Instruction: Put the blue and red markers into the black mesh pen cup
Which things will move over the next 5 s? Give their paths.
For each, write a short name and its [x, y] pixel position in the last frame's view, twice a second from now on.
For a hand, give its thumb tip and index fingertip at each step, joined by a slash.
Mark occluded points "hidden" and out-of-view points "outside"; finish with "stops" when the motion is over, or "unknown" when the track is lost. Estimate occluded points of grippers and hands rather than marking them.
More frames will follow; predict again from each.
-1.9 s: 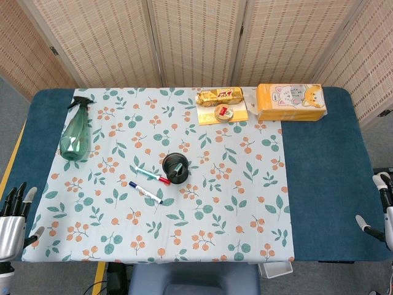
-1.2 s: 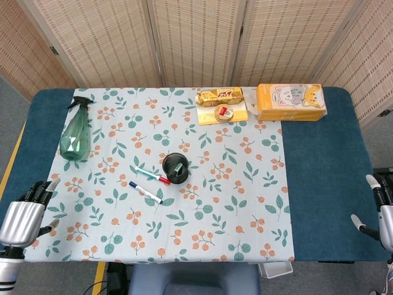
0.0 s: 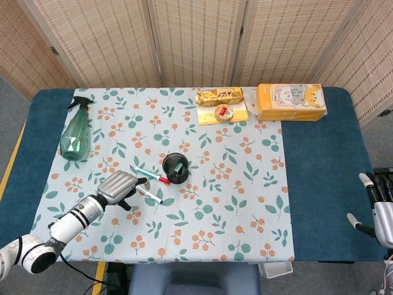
white marker with blue cap: [146, 192] [146, 192] [146, 192] [146, 192] [145, 192] [140, 191] [131, 172] [154, 148] [179, 148] [185, 155] [180, 160]
left robot hand: [138, 208]/[149, 187] [143, 200]/[151, 187] [146, 199]/[153, 187] [147, 198]/[154, 189] [147, 198]/[151, 190] [142, 197]/[146, 189] [134, 176]/[134, 168] [159, 151]/[154, 142] [185, 150]/[181, 143] [192, 156]/[187, 149] [185, 159]/[180, 143]
right robot hand: [348, 214]/[360, 174] [349, 214]/[361, 175] [351, 216]/[364, 176] [351, 217]/[365, 177] [353, 218]/[368, 178] [353, 218]/[369, 178] [350, 217]/[365, 177] [350, 216]/[364, 176] [354, 219]/[369, 177] [360, 223]/[377, 182] [360, 226]/[378, 185]

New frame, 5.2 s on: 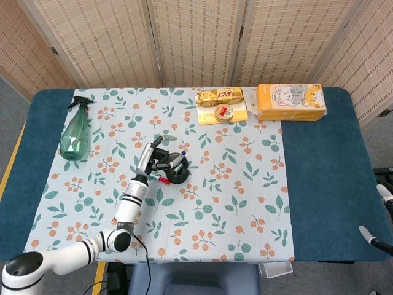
left robot hand: [181, 160]/[176, 139] [156, 170]/[144, 134] [125, 192]/[125, 163] [131, 201]/[139, 182] [145, 193]/[152, 180] [150, 190]/[157, 179] [152, 187]/[159, 178] [154, 182]/[160, 174] [154, 180]/[158, 173] [152, 179]/[156, 173] [148, 176]/[151, 169]
right robot hand: [360, 227]/[378, 186] [355, 226]/[370, 184] [347, 225]/[358, 184] [343, 224]/[352, 183] [343, 223]/[351, 183] [343, 222]/[353, 182] [345, 221]/[355, 180] [349, 220]/[360, 179] stops

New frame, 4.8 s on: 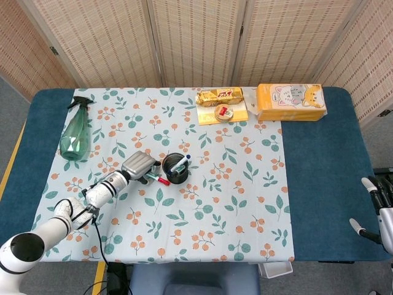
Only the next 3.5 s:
teal marker with red cap: [152, 176] [142, 166] [146, 147] [167, 146] [182, 153] [176, 157] [173, 160] [173, 160]
left robot hand: [152, 179]/[156, 173] [142, 170]/[144, 162] [148, 150]/[145, 142] [170, 149]/[166, 142] [185, 156]/[181, 149] [187, 163]/[177, 136] [140, 177]/[135, 134] [63, 210]/[65, 169]

